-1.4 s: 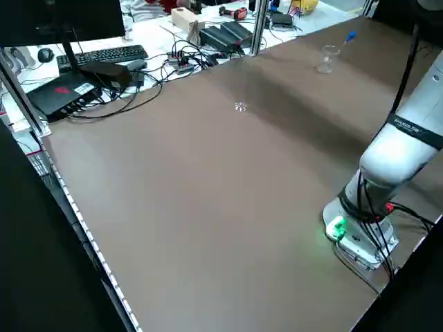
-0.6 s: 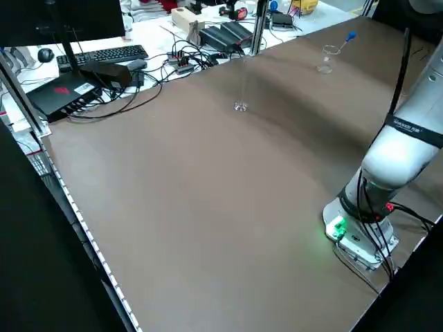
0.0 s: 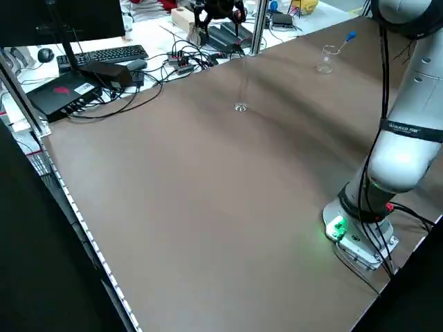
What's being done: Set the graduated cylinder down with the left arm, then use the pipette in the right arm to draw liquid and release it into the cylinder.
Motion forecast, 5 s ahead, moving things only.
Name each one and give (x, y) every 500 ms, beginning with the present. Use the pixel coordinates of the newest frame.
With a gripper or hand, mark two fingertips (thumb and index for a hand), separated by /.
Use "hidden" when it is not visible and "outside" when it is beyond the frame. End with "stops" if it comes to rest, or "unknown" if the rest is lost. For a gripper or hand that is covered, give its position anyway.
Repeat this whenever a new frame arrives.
left gripper: (206, 39)/(237, 35) (209, 47)/(235, 49) (212, 54)/(232, 63) (221, 65)/(238, 77) (230, 74)/(247, 87) (233, 76)/(251, 89) (235, 78)/(253, 90) (237, 79)/(250, 89) (239, 81)/(248, 88) stops
right gripper: outside outside outside outside outside outside (362, 20)/(371, 23) (357, 24)/(367, 28) (353, 28)/(363, 32) (350, 31)/(359, 35) (350, 33)/(357, 37)

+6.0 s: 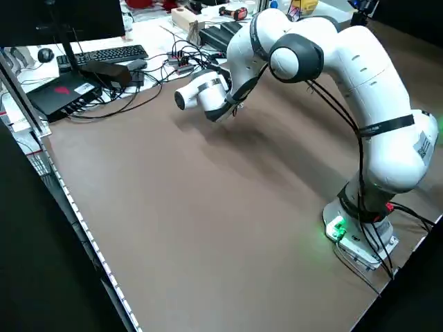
clear glass graduated cylinder: (242, 81) (252, 71) (262, 62) hidden hidden hidden hidden hidden hidden (311, 62) (311, 62)
left gripper: (239, 78)/(247, 84) (249, 68)/(256, 74) (258, 59)/(266, 64) (295, 50)/(302, 55) (313, 48)/(320, 53) (318, 49)/(326, 54) (316, 52)/(323, 57) (312, 55)/(321, 61) (308, 56)/(322, 64) (304, 56)/(322, 67) (285, 48)/(306, 58)
right gripper: (350, 34)/(354, 37) (350, 34)/(354, 37) (350, 34)/(354, 37) (350, 33)/(355, 36) (350, 33)/(355, 36) (350, 33)/(355, 36) (351, 32)/(356, 35) (352, 31)/(356, 34) (353, 28)/(358, 31) (355, 25)/(360, 28) (358, 21)/(363, 24)

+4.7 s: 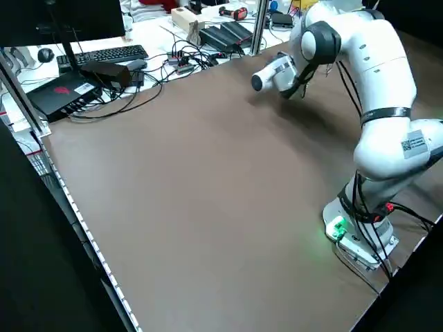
glass pipette with blue bulb: hidden hidden hidden hidden hidden (355, 19) (353, 17) (351, 14) (348, 12) (344, 12) (340, 12)
left gripper: (303, 57)/(323, 68) (276, 44)/(297, 54) (255, 43)/(277, 47) (237, 48)/(261, 44) (233, 39)/(258, 33) (240, 24)/(265, 21) (245, 22)/(269, 18) (249, 20)/(272, 16) stops
right gripper: (356, 24)/(361, 27) (359, 20)/(364, 22) (362, 15)/(366, 18) (364, 10)/(369, 13) (366, 6)/(371, 8) (366, 2)/(371, 5) outside outside outside outside outside

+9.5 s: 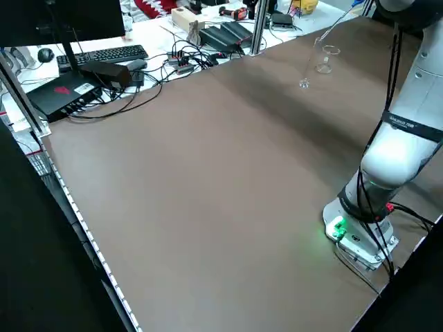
human hand: outside outside outside outside outside outside (157, 18)/(154, 25) (165, 20)/(163, 27) (166, 20)/(163, 28) (160, 19)/(157, 26) (159, 20)/(157, 27)

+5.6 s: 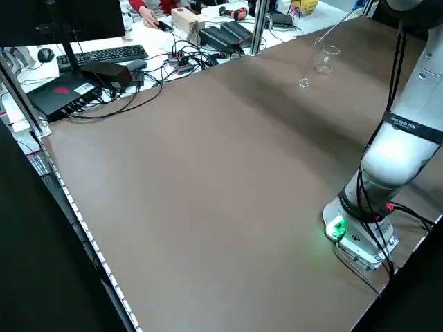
glass pipette with blue bulb: (341, 21) (343, 21) (344, 21) (345, 18) (347, 14) (351, 20) (351, 30) (347, 39) (341, 45) (339, 48) (339, 49)
right gripper: (357, 3)/(362, 6) (359, 4)/(363, 7) (360, 4)/(365, 7) (361, 2)/(366, 4) (363, 0)/(368, 2) (365, 4)/(370, 6) (364, 12)/(368, 15) (358, 20)/(363, 23) (351, 27)/(357, 29) (349, 30)/(356, 31) (349, 32)/(357, 30)

